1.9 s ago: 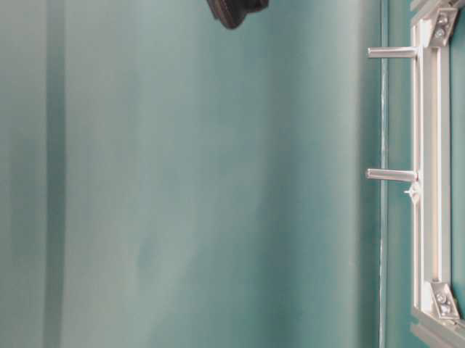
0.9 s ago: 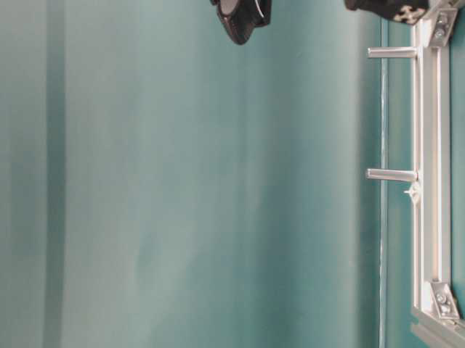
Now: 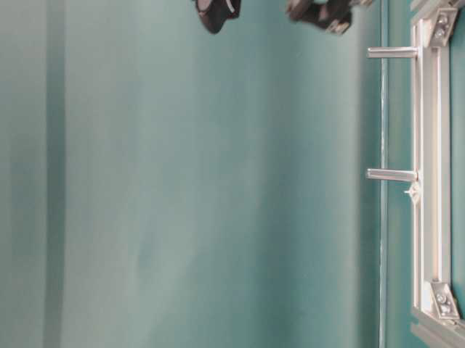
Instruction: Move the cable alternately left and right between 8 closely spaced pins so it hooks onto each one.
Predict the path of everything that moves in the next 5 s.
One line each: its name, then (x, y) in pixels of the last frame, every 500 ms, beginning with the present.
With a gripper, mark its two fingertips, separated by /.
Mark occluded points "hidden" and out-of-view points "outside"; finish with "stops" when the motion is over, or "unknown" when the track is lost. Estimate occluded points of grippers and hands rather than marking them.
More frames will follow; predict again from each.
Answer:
white cable: hidden (445, 46) (450, 102) hidden hidden hidden hidden hidden hidden hidden hidden
robot's right gripper: outside (416, 63)/(421, 45) (426, 135)/(432, 116) outside outside outside outside outside outside outside outside

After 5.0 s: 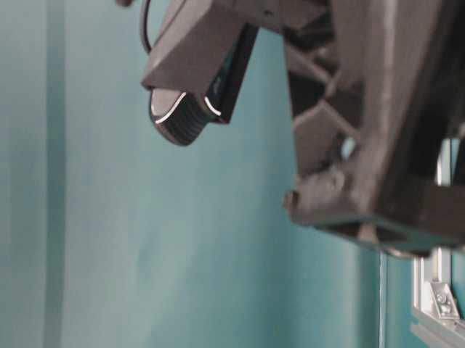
white cable: hidden hidden hidden hidden hidden hidden hidden (461, 241) (460, 272) (461, 328) hidden
robot's right gripper: outside outside outside outside outside outside outside (460, 263)/outside (442, 290)/(449, 269) outside/(454, 336) outside

